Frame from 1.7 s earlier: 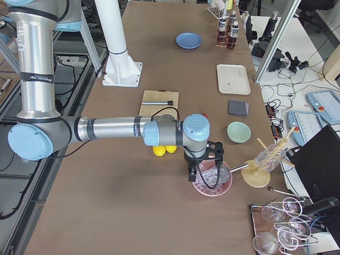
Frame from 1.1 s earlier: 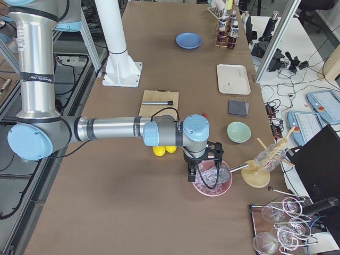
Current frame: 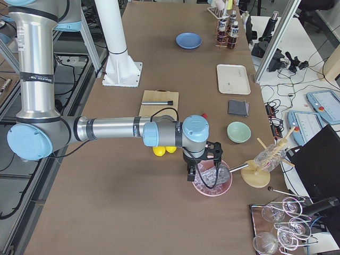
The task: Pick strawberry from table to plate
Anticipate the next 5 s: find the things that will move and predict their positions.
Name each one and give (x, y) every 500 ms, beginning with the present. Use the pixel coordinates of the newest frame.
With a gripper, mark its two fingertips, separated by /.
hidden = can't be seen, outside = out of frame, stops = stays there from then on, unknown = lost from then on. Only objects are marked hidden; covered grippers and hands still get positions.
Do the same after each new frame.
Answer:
robot's left gripper: outside outside outside outside outside outside/(202, 1) (205, 4)/(202, 8) (203, 13)/(199, 16) (202, 18)/(197, 21) (199, 23)/(196, 26) (196, 28)/(194, 31)
robot's right gripper: (192, 158)/(191, 177) (192, 158)/(191, 177) (193, 157)/(192, 176) (193, 156)/(192, 175) (194, 155)/(193, 174) (194, 153)/(194, 172) (195, 152)/(195, 171) (196, 152)/(195, 170) (196, 151)/(196, 169) (198, 155)/(199, 174) (199, 155)/(200, 174)

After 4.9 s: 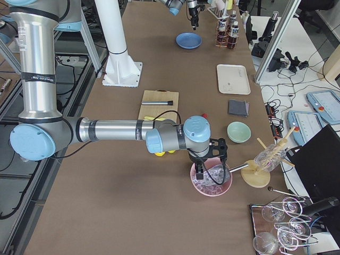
blue plate: (189, 40) (189, 40) (189, 40) (189, 40) (188, 40) (187, 41) (188, 42) (186, 48) (183, 56) (181, 63) (176, 69)
robot's left gripper: (197, 28)/(194, 31) (194, 30)/(191, 33) (192, 31)/(189, 34) (191, 33)/(189, 35) (190, 35)/(189, 37) (189, 37)/(189, 37) (189, 37)/(189, 37) (194, 39)/(194, 39) (192, 42)/(192, 43) (182, 57)/(182, 57) (179, 61)/(179, 61)
robot's right gripper: (199, 156)/(200, 175) (200, 153)/(201, 172) (200, 150)/(201, 169) (200, 150)/(200, 169) (200, 150)/(200, 169) (200, 150)/(200, 169) (204, 145)/(205, 163) (213, 127)/(213, 144) (212, 112)/(212, 126) (209, 108)/(208, 121) (208, 106)/(207, 118)

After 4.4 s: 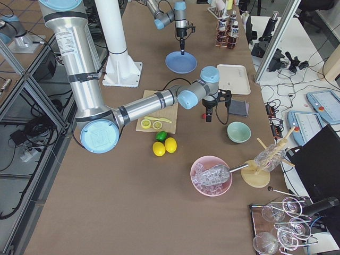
blue plate: (181, 62) (177, 68) (173, 73) (172, 74) (170, 75) stops
red strawberry: (205, 116) (205, 116) (205, 116) (205, 116) (205, 116) (205, 115) (205, 113) (202, 108) (195, 97) (188, 86) (182, 81)
robot's left gripper: (183, 55)/(183, 55) (179, 60)/(179, 60) (174, 66)/(174, 66) (172, 67)/(172, 68) (172, 67)/(172, 67) (172, 67)/(172, 67) (173, 65)/(172, 67) (175, 62)/(174, 65) (190, 51)/(187, 56) (202, 35)/(197, 41) (207, 24)/(203, 30)
robot's right gripper: (210, 108)/(209, 121) (208, 106)/(207, 118) (206, 105)/(205, 116) (206, 105)/(205, 117) (207, 108)/(207, 119) (206, 111)/(206, 122) (206, 114)/(206, 119) (207, 108)/(207, 112) (204, 96)/(203, 100) (193, 86)/(192, 90) (180, 75)/(180, 78)

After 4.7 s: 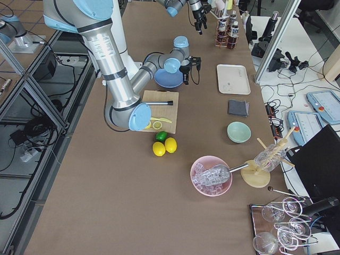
red strawberry: (185, 82) (179, 80) (173, 78) (168, 77) stops
robot's left gripper: (205, 30)/(201, 35) (207, 20)/(203, 26) (202, 15)/(199, 20) (201, 9)/(198, 14) (201, 7)/(198, 11) (201, 6)/(198, 11) outside/(198, 3) outside outside stops
robot's right gripper: (187, 81)/(187, 84) (174, 72)/(174, 76) (169, 73)/(169, 76) (169, 75)/(169, 78) (169, 77)/(170, 80) (170, 67)/(170, 75) (177, 64)/(177, 73) (188, 85)/(190, 96) (198, 115)/(200, 129) (203, 145)/(204, 164) (195, 161)/(194, 181)

